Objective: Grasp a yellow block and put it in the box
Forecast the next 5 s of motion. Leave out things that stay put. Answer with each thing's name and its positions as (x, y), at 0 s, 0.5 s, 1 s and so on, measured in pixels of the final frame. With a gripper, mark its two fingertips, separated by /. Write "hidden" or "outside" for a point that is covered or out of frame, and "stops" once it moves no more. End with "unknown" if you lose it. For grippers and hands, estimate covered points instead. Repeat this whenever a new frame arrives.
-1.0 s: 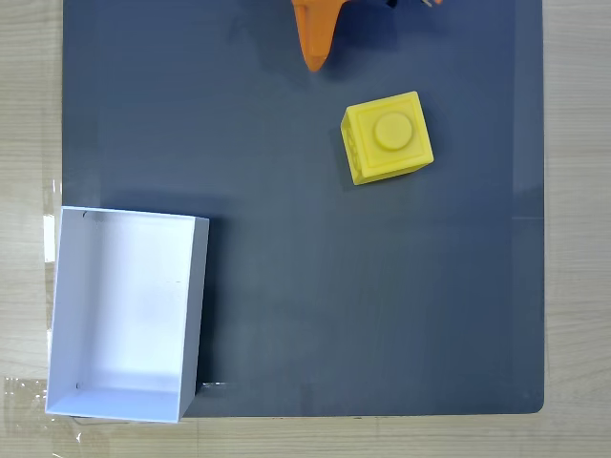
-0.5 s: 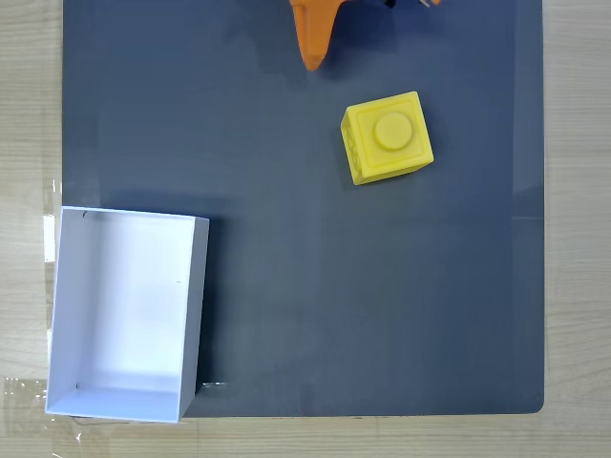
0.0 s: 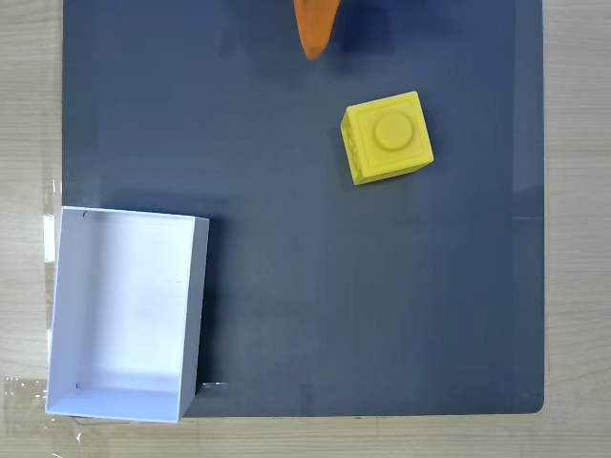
yellow block: (388, 138) (388, 138) (388, 138) (387, 138) (385, 135) (276, 220) (95, 363) (78, 379) (102, 364) (126, 348) (126, 348)
gripper: (309, 56)/(309, 57) (339, 73)/(340, 76) (358, 62)/(405, 145) (359, 100)/(406, 185) (364, 110)/(391, 159) (387, 183)/(407, 214) (133, 363)/(120, 410) (96, 327)/(79, 365) (128, 308)/(115, 341) (132, 300)/(112, 391) (165, 308)/(157, 345)

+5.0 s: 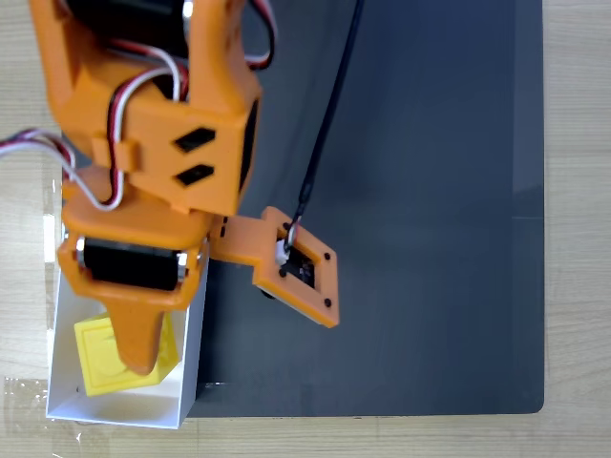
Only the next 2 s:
gripper: (165, 308)/(157, 345) (266, 117)/(266, 122) (281, 95)/(281, 99) (292, 57)/(293, 62) (293, 52)/(293, 57)

